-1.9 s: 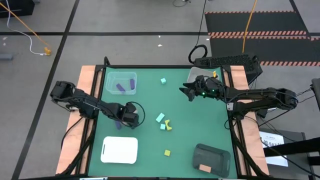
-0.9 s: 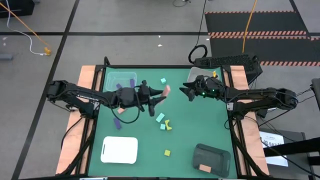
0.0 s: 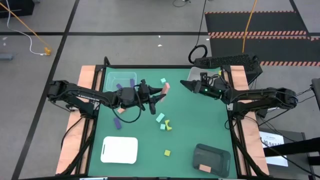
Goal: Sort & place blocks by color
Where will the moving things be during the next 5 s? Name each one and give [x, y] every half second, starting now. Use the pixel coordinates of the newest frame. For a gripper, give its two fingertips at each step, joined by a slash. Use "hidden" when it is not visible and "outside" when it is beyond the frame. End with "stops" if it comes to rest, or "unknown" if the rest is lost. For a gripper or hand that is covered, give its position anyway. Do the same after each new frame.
long pink block: [165, 92] [164, 89] [165, 85] [165, 89] [165, 90] [176, 94] [196, 130] [206, 152] [209, 166] [211, 165] [212, 156]
robot's left gripper: [164, 90]/[166, 94] [164, 86]/[166, 89] [164, 82]/[166, 84] [165, 88]/[167, 90] [165, 88]/[167, 91] [163, 91]/[167, 96] [140, 105]/[145, 110] [122, 106]/[128, 110] [113, 107]/[118, 111] [118, 106]/[123, 110] [121, 107]/[127, 111]
robot's right gripper: [180, 81]/[180, 81] [181, 79]/[180, 81] [174, 90]/[174, 86] [162, 96]/[161, 90] [161, 95]/[160, 93] [170, 97]/[171, 95] [199, 136]/[199, 134] [215, 162]/[216, 159] [215, 175]/[215, 169] [215, 172]/[216, 166] [215, 171]/[216, 166]

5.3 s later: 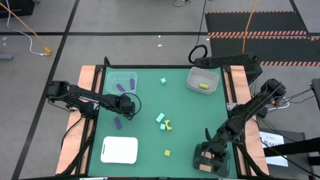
short pink block: hidden [146, 107] [164, 90] [165, 93] [165, 92] [166, 93] [167, 93] [171, 93] [179, 93] [182, 105] [196, 136]
robot's left gripper: [123, 109]/[126, 111] [147, 106]/[149, 108] [165, 89]/[166, 92] [165, 90]/[166, 93] [166, 90]/[167, 94] [166, 92]/[167, 96] [166, 92]/[167, 96] [164, 93]/[167, 101] [152, 103]/[157, 108] [150, 104]/[155, 109] [146, 109]/[151, 114]
robot's right gripper: [215, 172]/[216, 167] [211, 169]/[211, 165] [190, 144]/[190, 138] [174, 105]/[178, 99] [165, 100]/[166, 93] [160, 99]/[161, 93] [161, 99]/[161, 96] [168, 98]/[169, 95] [176, 98]/[176, 94] [176, 111]/[175, 107] [202, 153]/[203, 151]

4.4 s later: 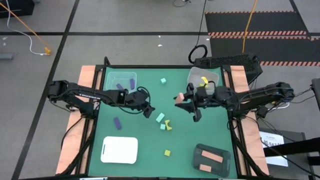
short pink block: [179, 98] [193, 130] [206, 161] [201, 165] stops
purple block: [118, 123] [118, 123] [118, 123] hidden hidden hidden hidden hidden [145, 111] [154, 94] [158, 89]
robot's left gripper: [150, 104]/[155, 109] [149, 108]/[153, 112] [123, 118]/[129, 123] [110, 123]/[118, 126] [113, 126]/[121, 127] [122, 123]/[130, 123] [125, 123]/[132, 122] [126, 122]/[131, 122] [138, 114]/[141, 115] [157, 91]/[159, 94] [159, 88]/[160, 90]
robot's right gripper: [176, 104]/[175, 100] [197, 146]/[197, 143] [212, 168]/[213, 165] [211, 171]/[214, 164] [212, 171]/[214, 164] [212, 171]/[214, 164] [212, 171]/[214, 164] [212, 171]/[213, 164] [213, 171]/[214, 165] [204, 167]/[205, 162] [192, 152]/[192, 147]

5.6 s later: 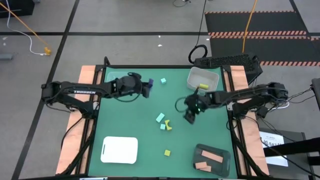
purple block: [150, 84] [140, 83] [130, 81] [127, 83] [126, 84] [126, 84] [126, 84] [126, 84] [126, 84] hidden hidden
teal cube: [163, 81] [163, 81] [163, 81] [163, 81] [163, 81] [163, 81] hidden hidden hidden hidden [157, 74]
robot's left gripper: [150, 83]/[152, 85] [127, 77]/[130, 77] [120, 78]/[124, 78] [120, 80]/[128, 81] [127, 73]/[134, 74] [125, 68]/[131, 69] [126, 68]/[131, 70] [125, 67]/[131, 69] [125, 67]/[131, 69] [127, 69]/[132, 71] [138, 79]/[142, 85]
robot's right gripper: [183, 117]/[186, 112] [172, 88]/[176, 85] [168, 87]/[172, 84] [164, 90]/[168, 85] [163, 86]/[168, 82] [158, 79]/[165, 77] [159, 80]/[166, 78] [161, 81]/[167, 78] [161, 84]/[165, 82] [158, 83]/[161, 82] [156, 75]/[158, 73]

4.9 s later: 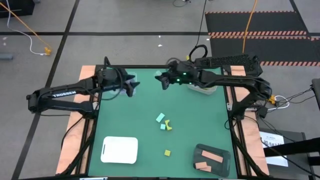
teal cube: [158, 74] [155, 76] [154, 78] [153, 78] [152, 80] [152, 84] [150, 88] [149, 91] [149, 105] [138, 131] hidden
robot's left gripper: [135, 77]/[140, 82] [148, 80]/[150, 89] [146, 74]/[150, 85] [150, 76]/[155, 87] [148, 74]/[154, 84] [150, 79]/[154, 87] [151, 83]/[153, 88] [148, 87]/[151, 93] [147, 99]/[149, 105] [141, 134]/[141, 139] [120, 146]/[122, 149]
robot's right gripper: [156, 77]/[158, 75] [154, 79]/[155, 77] [153, 80]/[154, 79] [152, 81]/[152, 80] [151, 84]/[152, 82] [151, 86]/[152, 84] [152, 92]/[152, 89] [172, 95]/[174, 89] [178, 102]/[181, 96] [172, 115]/[173, 110] [176, 115]/[176, 111]

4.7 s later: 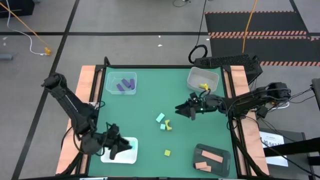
teal cube: [131, 143] hidden hidden hidden [118, 152] stops
yellow arch block: [168, 125] [168, 125] [168, 125] [168, 125] [168, 125] [168, 125] [168, 124] [168, 122] [169, 119] [167, 117] [167, 106]
robot's left gripper: [132, 144]/[132, 147] [116, 147]/[119, 149] [116, 149]/[121, 152] [126, 145]/[131, 149] [136, 119]/[137, 127] [134, 112]/[133, 122] [133, 113]/[133, 123] [133, 112]/[133, 122] [134, 109]/[134, 120] [134, 109]/[134, 120] [135, 106]/[136, 116]
robot's right gripper: [175, 112]/[175, 109] [176, 114]/[176, 110] [176, 115]/[176, 113] [173, 114]/[176, 108] [166, 124]/[170, 119] [164, 132]/[168, 125] [165, 130]/[169, 123] [166, 126]/[170, 121] [167, 123]/[167, 122] [164, 122]/[165, 122] [163, 110]/[164, 109]

